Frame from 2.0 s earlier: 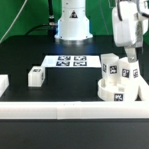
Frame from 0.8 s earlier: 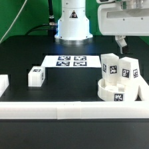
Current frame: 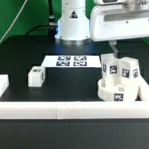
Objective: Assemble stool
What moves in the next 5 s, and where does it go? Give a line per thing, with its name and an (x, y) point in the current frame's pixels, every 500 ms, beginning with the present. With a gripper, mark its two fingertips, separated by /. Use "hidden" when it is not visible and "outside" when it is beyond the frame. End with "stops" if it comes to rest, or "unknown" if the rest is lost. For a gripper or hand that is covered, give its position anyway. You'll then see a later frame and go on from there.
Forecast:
round white stool seat: (118, 90) (118, 90) (118, 90) (118, 90) (118, 90) (119, 90) (119, 90) (119, 90) (118, 88) (116, 84) (115, 84)
white tagged stool leg: (110, 69) (110, 69) (110, 69) (110, 69) (110, 69) (111, 69) (111, 69) (111, 69) (113, 68) (117, 65) (115, 65)
white tagged stool leg: (129, 73) (129, 73) (129, 73) (129, 73) (131, 73) (133, 73) (134, 73) (135, 73) (136, 73) (135, 73) (132, 72)
gripper: (121, 58)/(148, 56) (122, 63)/(144, 59) (121, 70)/(141, 65) (126, 69)/(137, 66) (125, 68)/(137, 67) (126, 67)/(141, 68) (130, 66)/(142, 69) (132, 66)/(140, 70) (136, 66)/(136, 70) (140, 67)/(136, 70) (138, 62)/(133, 66)

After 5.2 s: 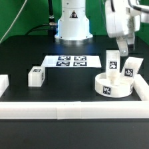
gripper: (131, 52)/(127, 56) (126, 41)/(122, 44) (96, 45)/(96, 47) (87, 47)/(90, 48) (80, 51)/(98, 53) (71, 52)/(96, 53) (62, 52)/(89, 52) (25, 56)/(51, 57) (26, 59)/(52, 59) (19, 66)/(43, 66) (19, 66)/(43, 68)

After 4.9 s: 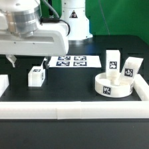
white tagged stool leg: (37, 76) (37, 76) (37, 76) (37, 76) (37, 76) (36, 76) (41, 64) (46, 54) (55, 51) (69, 51) (84, 51)
gripper: (19, 67)/(42, 68) (23, 66)/(46, 67) (22, 67)/(45, 68) (25, 71)/(47, 71) (26, 70)/(47, 71) (30, 71)/(41, 72) (34, 60)/(46, 61) (41, 46)/(53, 49) (54, 43)/(66, 46) (65, 43)/(78, 46) (84, 42)/(97, 43)

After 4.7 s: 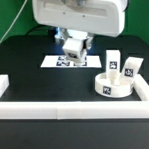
white tagged stool leg: (75, 51) (91, 51) (102, 52) (104, 54) (108, 56) (105, 60) (105, 62) (105, 65) (105, 68) (106, 71) (105, 71)
gripper: (72, 45)/(85, 47) (87, 45)/(101, 46) (97, 46)/(112, 46) (102, 50)/(116, 50) (103, 51)/(117, 51) (101, 54)/(114, 55) (99, 57)/(113, 57) (100, 59)/(114, 60) (100, 63)/(113, 64) (101, 66)/(114, 67) (93, 60)/(119, 62)

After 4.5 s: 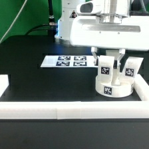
white tagged stool leg: (113, 65) (113, 65) (113, 65) (113, 65) (113, 65) (113, 65) (113, 65) (113, 65) (113, 65) (107, 65) (103, 66)
white tagged stool leg: (131, 71) (131, 71) (131, 71) (132, 71) (132, 71) (132, 71) (132, 71) (132, 71) (131, 71) (132, 68) (130, 66)
white tagged stool leg: (106, 71) (105, 71) (105, 71) (104, 71) (104, 71) (104, 71) (104, 71) (104, 71) (104, 71) (109, 71) (113, 71)
gripper: (101, 66)/(114, 67) (93, 60)/(119, 62) (93, 50)/(120, 51) (87, 50)/(113, 52) (83, 49)/(109, 51) (93, 49)/(116, 52) (92, 57)/(114, 61) (95, 61)/(116, 65) (99, 62)/(110, 64) (106, 62)/(112, 66) (113, 62)/(114, 66)

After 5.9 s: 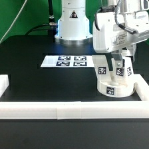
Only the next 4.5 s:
white tagged stool leg: (102, 70) (104, 72) (105, 74) (105, 74) (105, 74) (105, 74) (105, 74) (105, 74) (104, 74) (103, 74)
white tagged stool leg: (122, 64) (118, 65) (115, 65) stops
white tagged stool leg: (123, 71) (125, 71) (126, 71) stops
gripper: (129, 63)/(123, 66) (133, 63)/(126, 66) (136, 51)/(125, 55) (131, 50)/(131, 52) (116, 50)/(134, 52) (111, 52)/(136, 52) (115, 54)/(143, 52) (118, 56)/(143, 54) (118, 63)/(137, 59) (118, 66)/(137, 62)

